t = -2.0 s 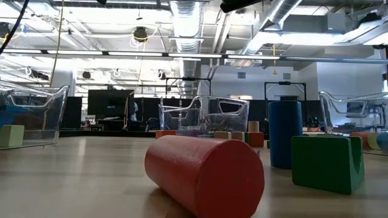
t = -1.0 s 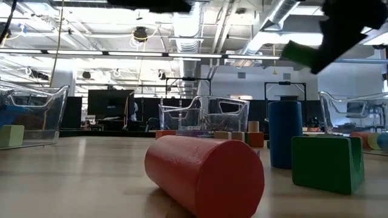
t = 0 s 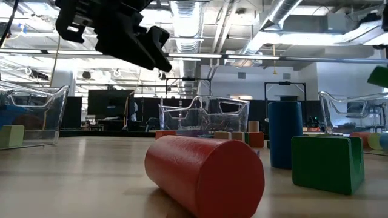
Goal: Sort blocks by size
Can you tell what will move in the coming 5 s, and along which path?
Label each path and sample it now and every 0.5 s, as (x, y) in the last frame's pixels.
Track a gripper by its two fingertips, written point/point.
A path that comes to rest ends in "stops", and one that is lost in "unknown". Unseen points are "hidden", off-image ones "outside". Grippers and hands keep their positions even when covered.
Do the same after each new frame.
robot's left gripper: (166, 68)/(153, 67) (165, 66)/(151, 64) (165, 66)/(151, 64) (165, 67)/(150, 64) (147, 82)/(131, 79) (146, 82)/(131, 81) (122, 58)/(108, 53) (102, 31)/(90, 26) (90, 55)/(82, 52) (101, 66)/(92, 64) (104, 38)/(92, 30)
robot's right gripper: outside outside outside outside outside (368, 57)/(361, 66) (316, 26)/(307, 41) outside/(292, 19) (269, 68)/(264, 73) (258, 83)/(256, 84) (244, 92)/(242, 89)

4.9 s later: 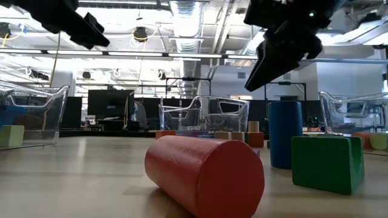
natural wood notched block: (229, 139) (229, 139) (229, 139) (229, 139) (229, 138) (228, 136) (223, 120) (198, 60) (186, 23) (182, 24) (177, 18)
flat green block: (244, 139) (244, 139) (244, 139) hidden (254, 143) stops
robot's left gripper: (106, 42)/(95, 35) (103, 39)/(88, 30) (119, 66)/(104, 60) (125, 65)/(110, 59) (125, 65)/(110, 60) (125, 66)/(110, 61) (125, 65)/(110, 62) (139, 32)/(123, 38) outside/(123, 8) (177, 9)/(158, 33) outside/(161, 22)
robot's right gripper: (247, 91)/(245, 88) (234, 103)/(231, 100) (231, 123)/(229, 120) (228, 150)/(225, 144) (227, 146)/(225, 144) (228, 147)/(227, 145) (224, 132)/(222, 131) (198, 74)/(195, 76) (186, 42)/(184, 46) (183, 42)/(182, 47) (183, 36)/(181, 41)

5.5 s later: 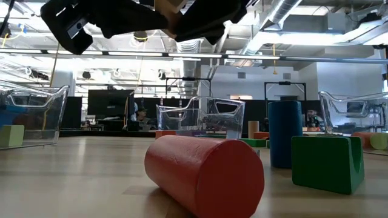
natural wood notched block: (173, 13) (172, 14) (142, 16) (64, 33) (12, 65) (1, 105) (0, 124) stops
robot's left gripper: (182, 5)/(169, 22) (179, 6)/(168, 19) (152, 11)/(140, 23) (75, 39)/(59, 40) (8, 67)/outside outside outside outside (29, 33)/outside outside (88, 34)/(63, 29)
robot's right gripper: (176, 30)/(175, 36) (179, 35)/(178, 42) (197, 47)/(192, 64) (228, 53)/(215, 72) (257, 33)/(232, 61) (279, 14)/(241, 49) outside/(241, 35) outside/(243, 32) outside/(246, 29) outside/(243, 30) (254, 33)/(218, 59)

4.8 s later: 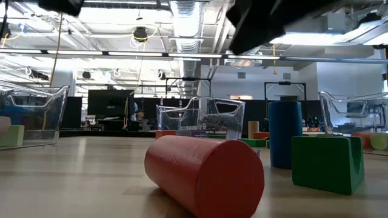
dark blue cylinder block: (286, 135) (286, 135) (286, 135) (286, 135) (281, 134) (271, 134) (265, 133) stops
robot's left gripper: (74, 9)/outside (116, 53)/(94, 53) (133, 54)/(116, 52) (133, 55)/(116, 53) (133, 55)/(115, 53) (133, 55)/(115, 54) (132, 56)/(115, 55) (130, 59)/(113, 58) stops
robot's right gripper: (279, 15)/(231, 49) (249, 107)/(218, 112) (258, 138)/(222, 134) (265, 158)/(230, 149) (282, 158)/(250, 146) (282, 148)/(258, 135) (260, 122)/(239, 113) (247, 83)/(221, 75) (246, 116)/(212, 109) (264, 163)/(225, 150) (251, 158)/(214, 147)

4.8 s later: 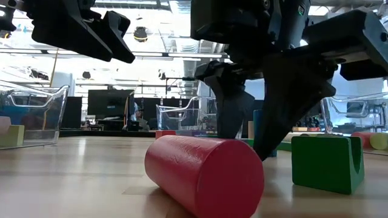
purple rectangular block: hidden hidden hidden hidden (179, 95) (170, 67) (163, 53) (161, 50) (165, 47) (170, 43) (176, 50)
robot's left gripper: (131, 59)/(113, 58) (131, 59)/(113, 58) (131, 59)/(113, 58) (131, 59)/(113, 59) (144, 59)/(130, 58) (161, 54)/(152, 54) (168, 54)/(163, 54) (174, 46)/(170, 47) (174, 45)/(171, 46) stops
robot's right gripper: (263, 162)/(222, 150) (237, 164)/(208, 153) (241, 173)/(231, 168) (237, 152)/(228, 149) (201, 105)/(197, 101) (186, 77)/(185, 74) (175, 59)/(175, 56) (174, 58)/(175, 56) (184, 53)/(186, 51) (184, 53)/(186, 51) (188, 55)/(190, 52)

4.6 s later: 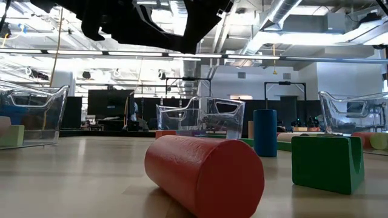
purple rectangular block: (172, 42) (177, 52) (182, 63) (186, 85) (193, 114) (189, 129) (189, 130) (182, 133) (169, 134) (169, 134) (172, 134)
clear plastic bin: (201, 120) (201, 120) (201, 120) (201, 120) (201, 120) (201, 120) (201, 120) (195, 117) (187, 113) stops
red-orange cube block: (166, 138) (166, 138) (166, 138) (166, 138) (166, 138) (166, 138) (166, 138) (155, 138) (133, 137) stops
robot's left gripper: (174, 44)/(173, 45) (175, 45)/(174, 46) (180, 64)/(180, 65) (178, 84)/(179, 83) (189, 110)/(190, 111) (189, 112)/(190, 112) (191, 112)/(193, 112) (178, 94)/(173, 87) (142, 72)/(125, 66) (118, 73)/(91, 65) (146, 82)/(126, 81)
robot's right gripper: (184, 53)/(186, 51) (190, 56)/(192, 53) (235, 58)/(236, 50) (269, 45)/(267, 37) (288, 34)/(285, 28) (290, 29)/(287, 23) (289, 29)/(286, 23) (291, 29)/(288, 23) (291, 30)/(288, 23) (296, 27)/(291, 21) (291, 29)/(287, 23)

